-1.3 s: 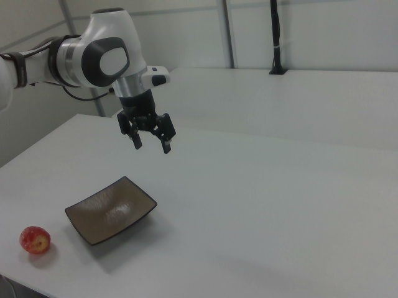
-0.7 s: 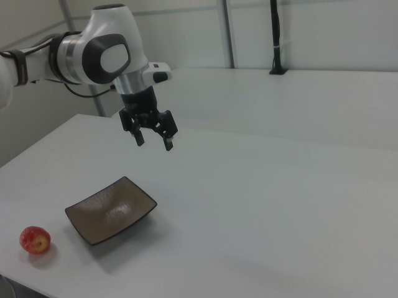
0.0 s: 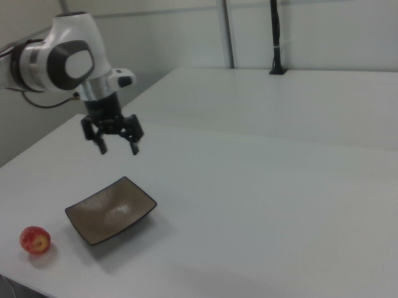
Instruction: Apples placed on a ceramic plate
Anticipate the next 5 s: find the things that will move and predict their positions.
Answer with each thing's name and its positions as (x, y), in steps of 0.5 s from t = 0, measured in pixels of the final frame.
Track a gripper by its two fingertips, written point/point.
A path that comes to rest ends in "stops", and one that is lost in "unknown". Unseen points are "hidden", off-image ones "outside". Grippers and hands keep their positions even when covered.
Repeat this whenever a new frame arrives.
red apple: (35, 240) (35, 240) (35, 240) (35, 240) (34, 241) (34, 241) (34, 238) (35, 223) (56, 210) (82, 198) (101, 193)
gripper: (137, 153)/(108, 153) (79, 169)/(46, 180) (42, 197)/(8, 214) (44, 216)/(11, 232) (41, 227)/(8, 243) (43, 229)/(11, 245) (45, 235)/(20, 248) (45, 224)/(22, 236) (65, 181)/(43, 192) (103, 177)/(81, 187) (114, 187)/(86, 197)

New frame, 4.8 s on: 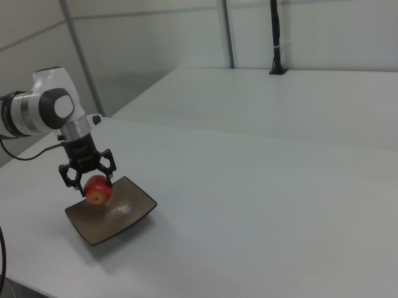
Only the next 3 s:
red apple: (98, 190) (107, 199) (112, 205) (110, 208) (109, 210) (110, 209) (111, 208)
gripper: (110, 186)/(86, 195) (116, 185)/(86, 195) (131, 163)/(103, 168) (161, 154)/(136, 151) (171, 154)/(147, 145) (169, 155)/(145, 146) (169, 157)/(144, 152)

